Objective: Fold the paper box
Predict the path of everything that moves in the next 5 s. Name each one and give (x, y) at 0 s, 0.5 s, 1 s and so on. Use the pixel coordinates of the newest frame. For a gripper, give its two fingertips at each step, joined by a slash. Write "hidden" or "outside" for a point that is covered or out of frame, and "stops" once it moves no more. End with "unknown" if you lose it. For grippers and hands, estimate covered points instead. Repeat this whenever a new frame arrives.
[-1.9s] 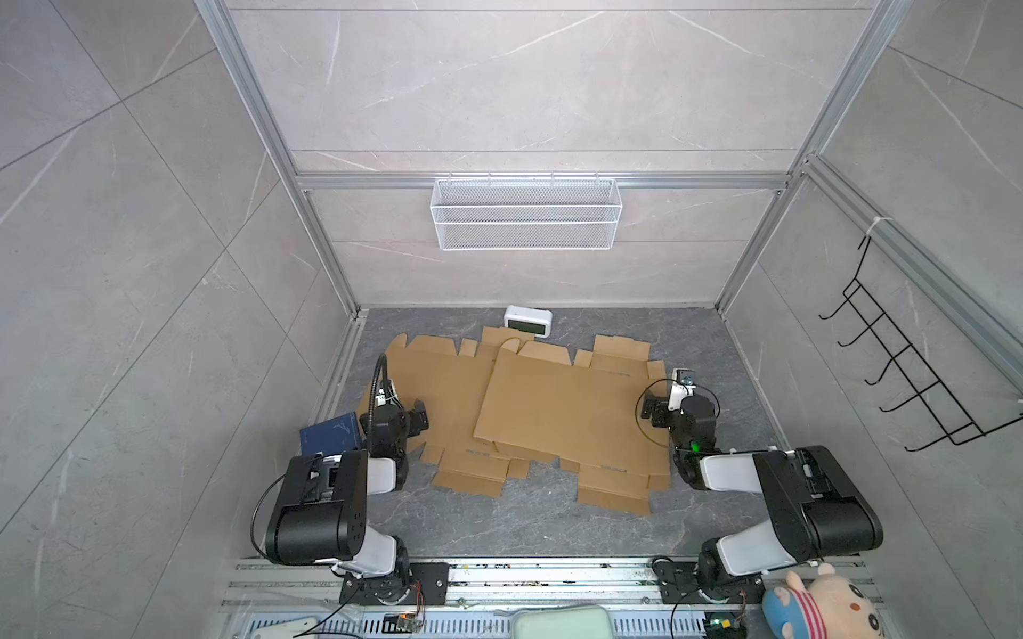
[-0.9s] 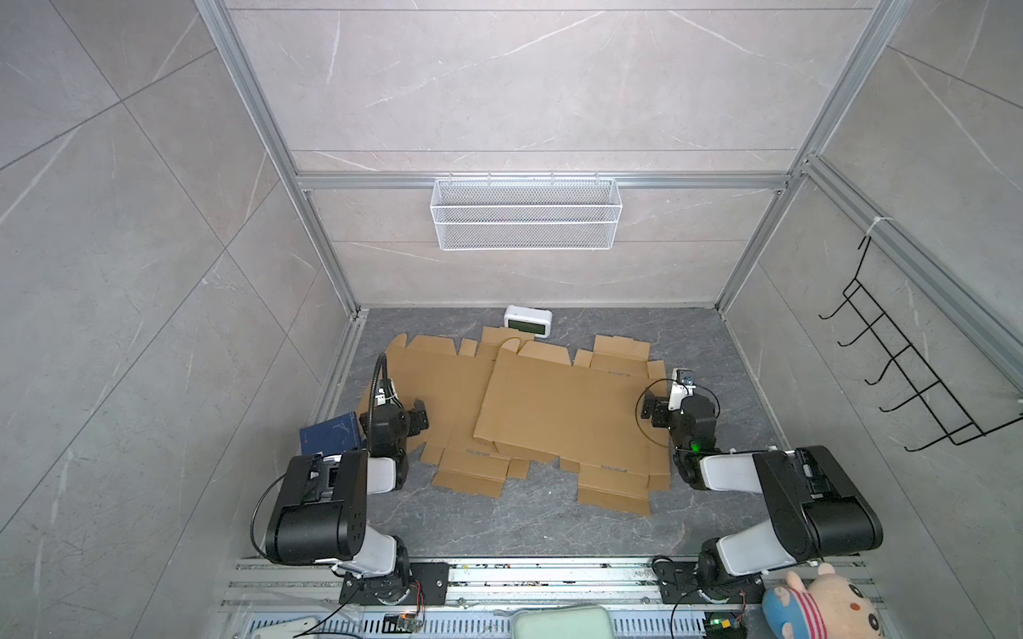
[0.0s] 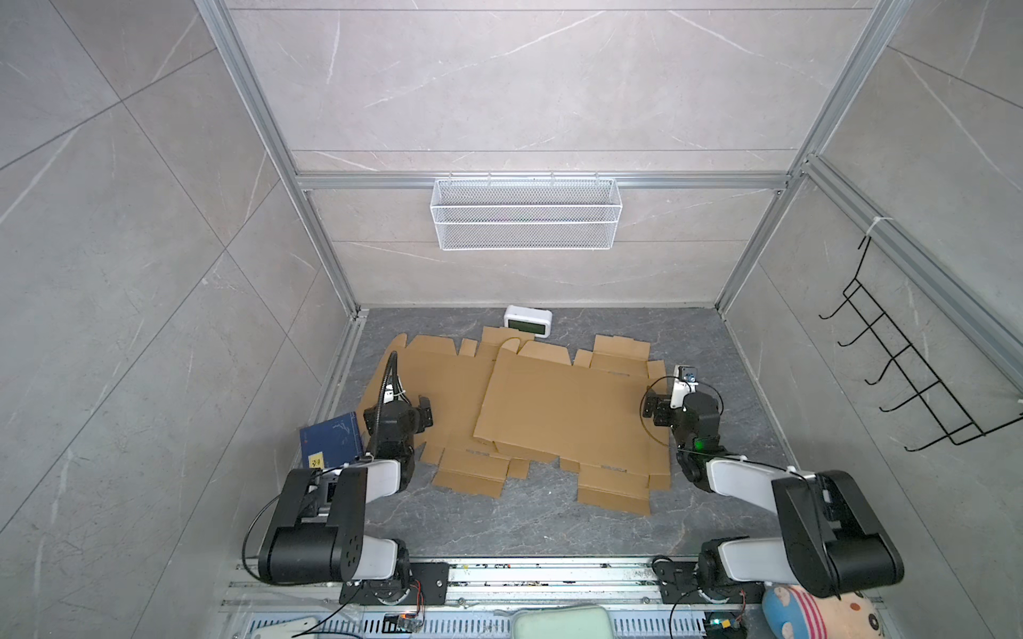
brown cardboard box blank: (579, 415) (579, 415) (579, 415) (579, 415) (579, 415) (576, 416) (572, 417) (571, 420) (570, 423) (572, 428) (580, 439)
robot's left gripper: (378, 405)/(417, 398) (367, 381)/(408, 361) (462, 381)/(489, 375) (482, 398)/(505, 391) (490, 398)/(508, 392) (493, 400)/(507, 395) (492, 406)/(506, 400) (491, 411)/(505, 405) (473, 412)/(492, 406) (489, 379)/(510, 380) (544, 405)/(560, 411)
robot's right gripper: (649, 388)/(689, 390) (658, 352)/(692, 366) (669, 405)/(688, 423) (656, 418)/(677, 438) (648, 417)/(666, 433) (651, 423)/(660, 429) (650, 423)/(654, 426) (646, 426)/(652, 430) (643, 418)/(645, 418) (629, 386)/(631, 385) (630, 373)/(631, 371)

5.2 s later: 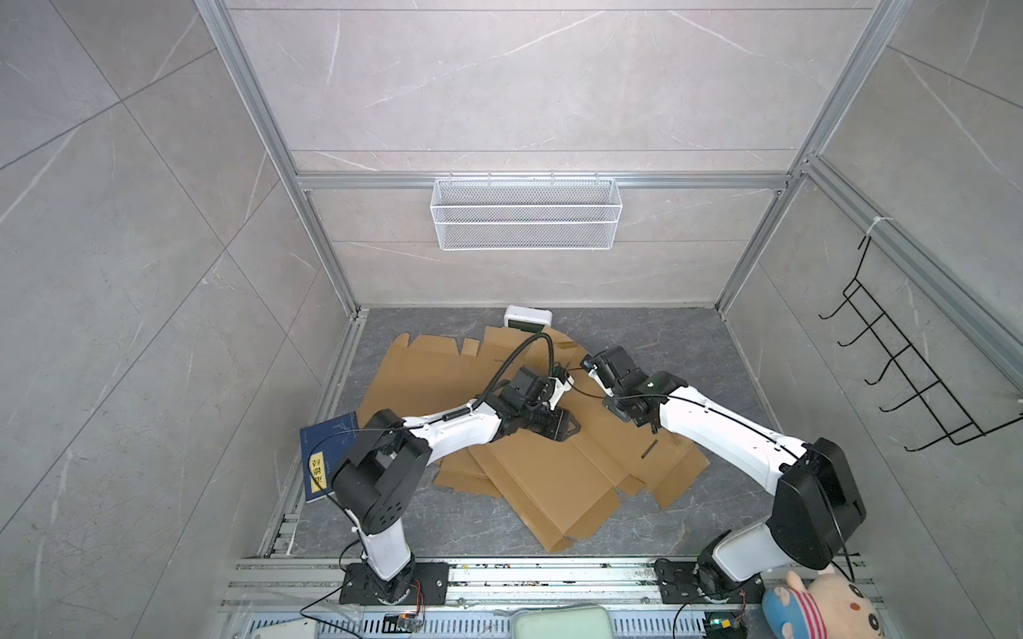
robot's left gripper: (565, 422)/(579, 427) (550, 423)/(563, 426) (518, 336)/(540, 335) (541, 361)/(561, 360) (519, 355)/(541, 354) (543, 350)/(563, 351) (514, 364)/(534, 362) (512, 386)/(531, 384) (522, 394)/(541, 393) (520, 395)/(539, 393) (533, 398)/(552, 397)
robot's right gripper: (627, 388)/(629, 386) (625, 381)/(626, 379) (614, 380)/(615, 378) stops

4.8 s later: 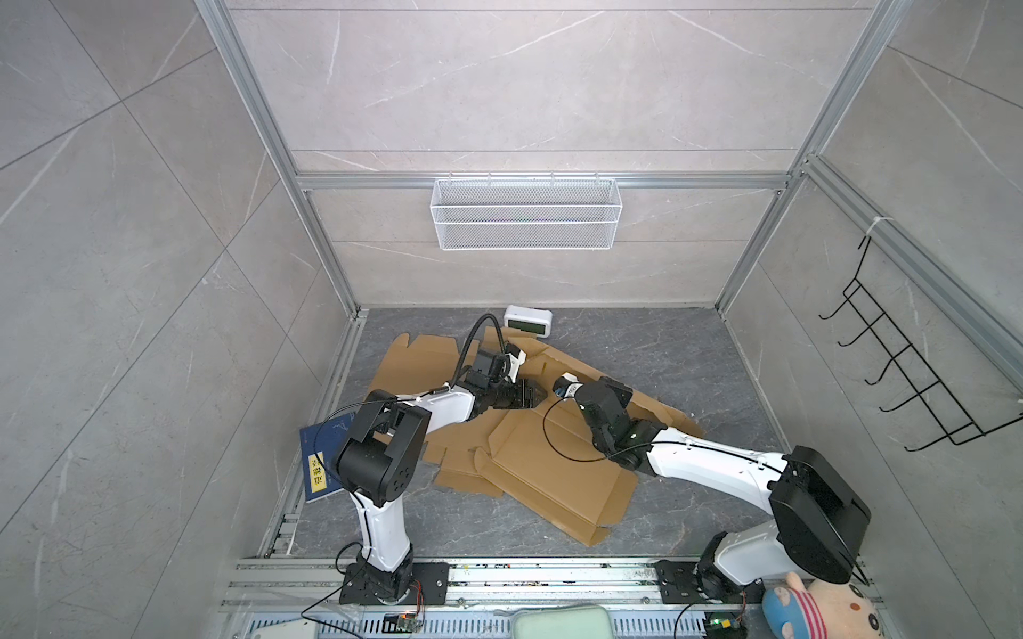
robot's left gripper: (529, 396)/(547, 395) (514, 383)/(534, 384) (475, 356)/(493, 360) (505, 364)/(511, 367) (522, 368)/(523, 369) (529, 386)/(531, 387) (511, 392)/(523, 395) (480, 360)/(497, 365) (483, 377)/(499, 384) (508, 387)/(524, 400) (513, 382)/(526, 391)

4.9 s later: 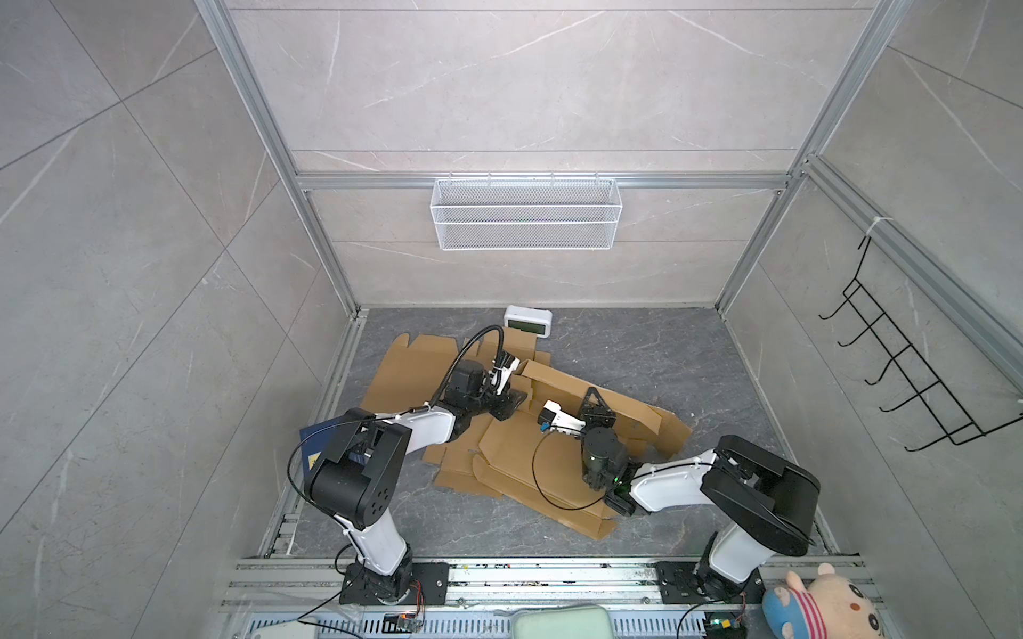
robot's left gripper: (511, 385)/(525, 395) (509, 378)/(527, 388) (508, 371)/(526, 381) (521, 360)/(537, 372) (531, 364)/(536, 367) (530, 365)/(532, 366) (517, 370)/(519, 371) (508, 379)/(511, 379) (505, 382)/(508, 383) stops
robot's right gripper: (591, 390)/(592, 389) (593, 390)/(594, 389) (594, 389)/(594, 388) (594, 390)/(595, 389) (594, 387)/(595, 386) (593, 386)/(595, 383) (585, 397)/(602, 377) (612, 362)/(636, 362) (619, 383)/(643, 390) (608, 383)/(627, 391) (610, 379)/(630, 389)

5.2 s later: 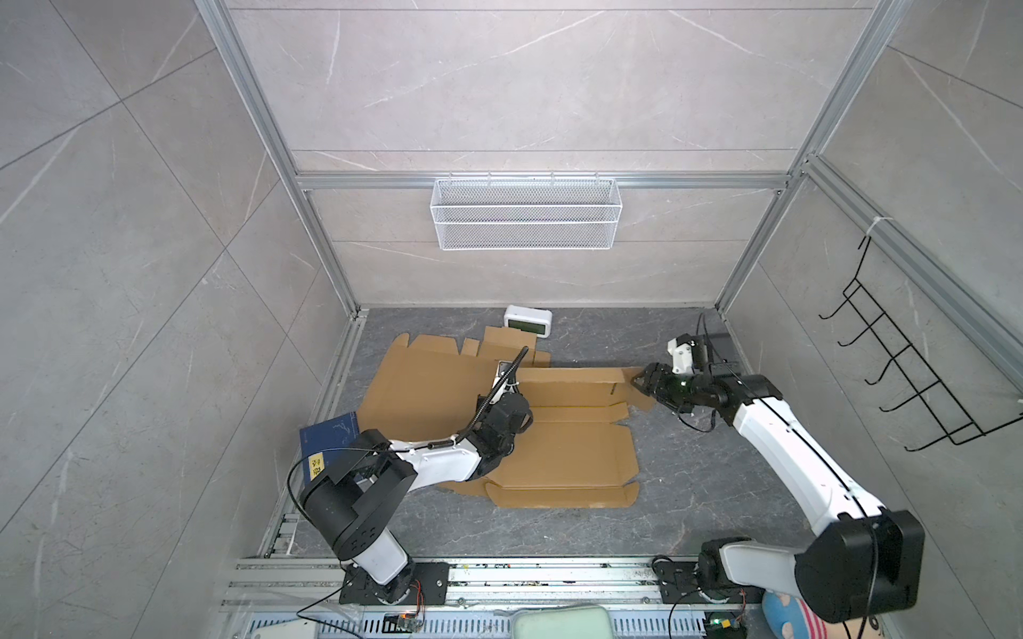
robot's left gripper: (499, 385)/(501, 385) (501, 380)/(503, 380) (503, 381)/(505, 381) (504, 380)/(506, 380) (497, 377)/(499, 377) (498, 374)/(501, 374) (498, 372)/(500, 372) (495, 372)/(498, 373) (478, 381)/(494, 386) stops
robot's right gripper: (631, 382)/(652, 393) (636, 422)/(648, 430) (622, 413)/(634, 420) (613, 410)/(620, 413) (640, 398)/(658, 405) (651, 378)/(676, 374) (637, 386)/(656, 376) (637, 387)/(639, 386) stops

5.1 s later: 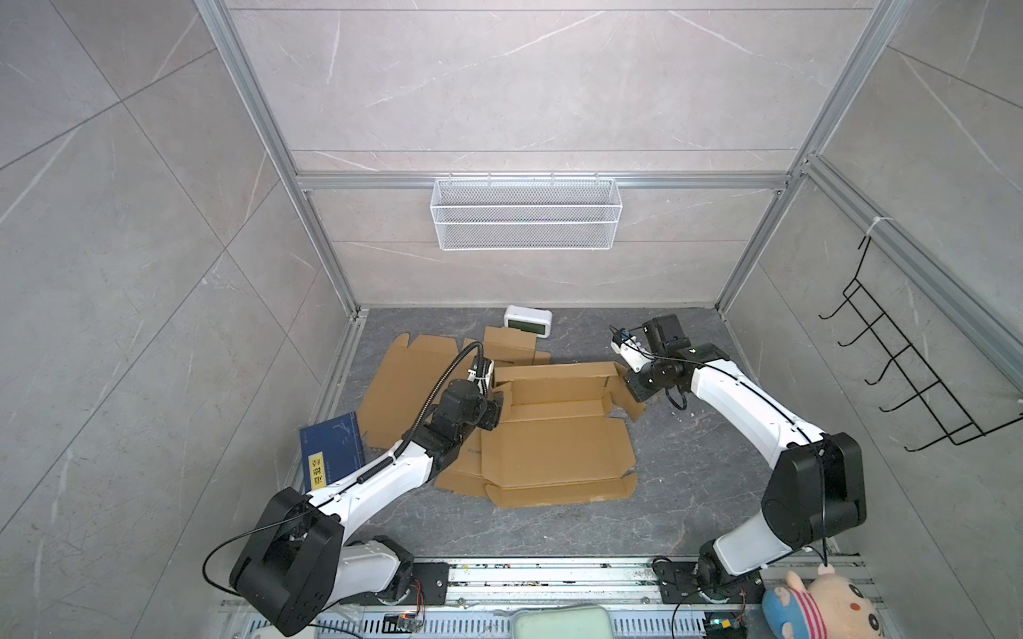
robot's right gripper: (631, 383)/(632, 382) (631, 384)/(632, 383) (628, 390)/(631, 389) (618, 392)/(620, 392) (626, 391)/(647, 390) (627, 439)/(632, 440) (618, 454)/(620, 455) (613, 444)/(621, 445) (643, 395)/(668, 390) (635, 395)/(640, 393) (627, 401)/(628, 401)

